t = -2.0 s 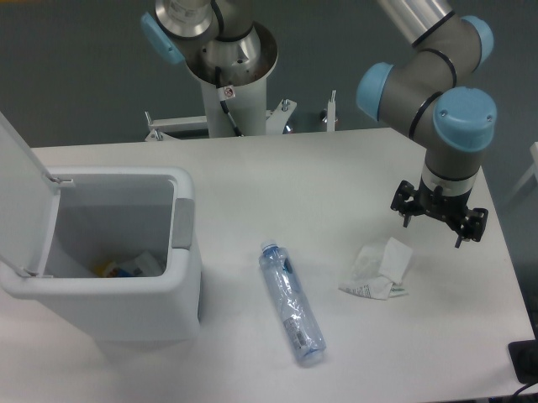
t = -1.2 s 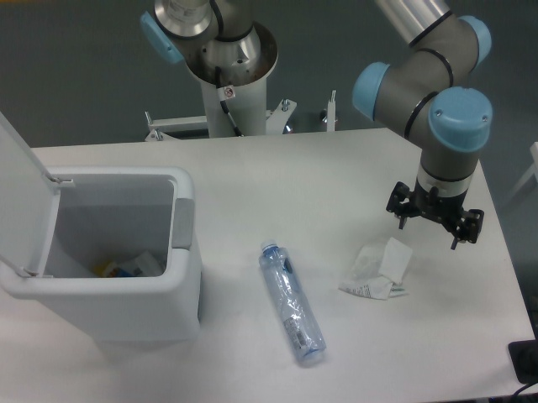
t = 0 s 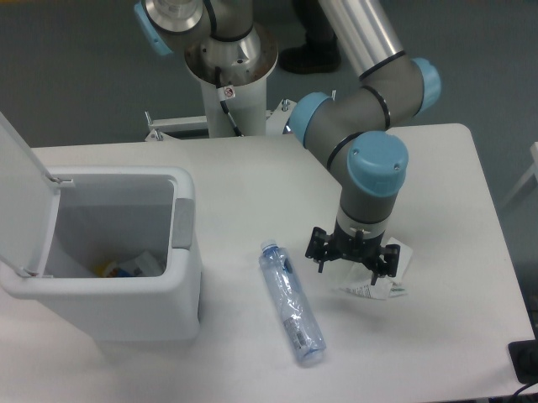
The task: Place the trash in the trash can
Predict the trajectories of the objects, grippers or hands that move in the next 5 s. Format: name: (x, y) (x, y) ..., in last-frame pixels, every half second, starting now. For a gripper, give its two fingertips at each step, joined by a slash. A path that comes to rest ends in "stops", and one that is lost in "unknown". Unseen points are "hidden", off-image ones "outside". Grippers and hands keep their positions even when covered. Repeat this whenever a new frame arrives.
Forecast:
clear plastic bottle: (292, 303) (292, 303) (292, 303) (292, 303) (293, 304) (299, 306) (308, 307) (302, 301) (297, 294) (292, 287) (222, 254)
gripper: (370, 281)/(322, 270) (352, 284)/(305, 272) (342, 319)/(294, 318) (335, 328)/(287, 329) (317, 331)/(287, 333) (312, 335)/(291, 337) (324, 338)/(302, 340) (336, 345)/(311, 346) (337, 331)/(308, 329) (313, 314)/(277, 305) (249, 277)/(212, 260)

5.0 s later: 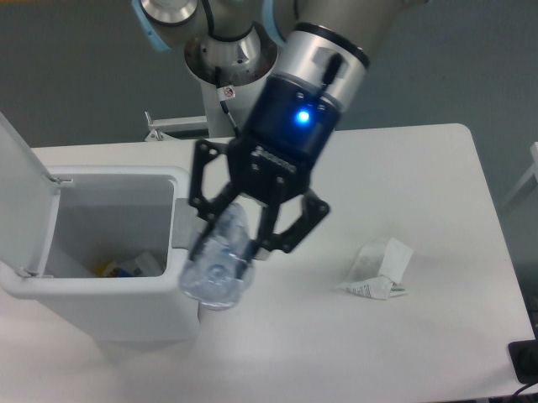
clear plastic bottle: (222, 254) (119, 245) (101, 264) hidden hidden hidden (147, 279) stops
gripper: (249, 277)/(212, 260) (130, 268)/(92, 246) (114, 288)/(72, 263) (130, 301)/(65, 262) (210, 313)/(140, 284) (319, 318)/(258, 310) (376, 291)/(325, 294) (381, 273)/(334, 277) (393, 263)/(347, 269) (396, 247)/(359, 250) (381, 246)/(380, 246)

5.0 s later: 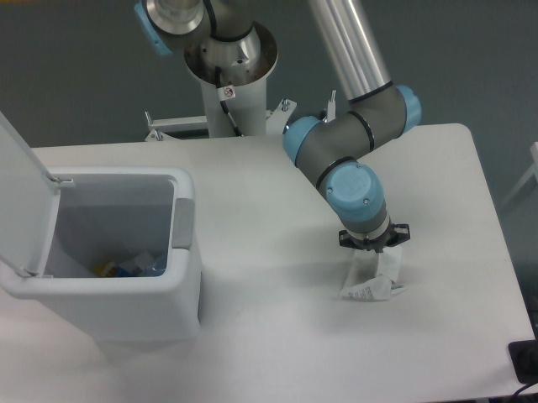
crumpled white wrapper: (374, 274) (367, 284) (347, 305) (303, 300) (259, 295) (202, 275) (129, 236) (98, 222) (107, 255) (111, 271) (109, 270)
gripper: (381, 246)/(380, 246) (377, 253)/(377, 253) (359, 267)/(359, 267) (334, 298)/(334, 298) (306, 294)/(306, 294) (215, 223)/(215, 223) (142, 200)/(142, 200) (133, 201)/(132, 201) (159, 212)/(107, 186) (175, 217)/(117, 188) (295, 206)/(226, 182)

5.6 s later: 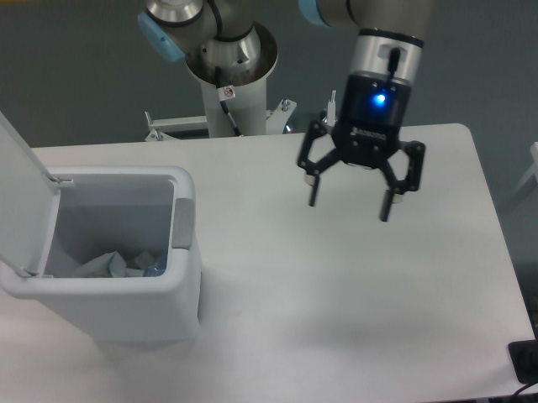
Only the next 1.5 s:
gripper: (379, 218)/(313, 203) (429, 233)/(368, 227) (437, 237)/(383, 222) (456, 220)/(409, 200)

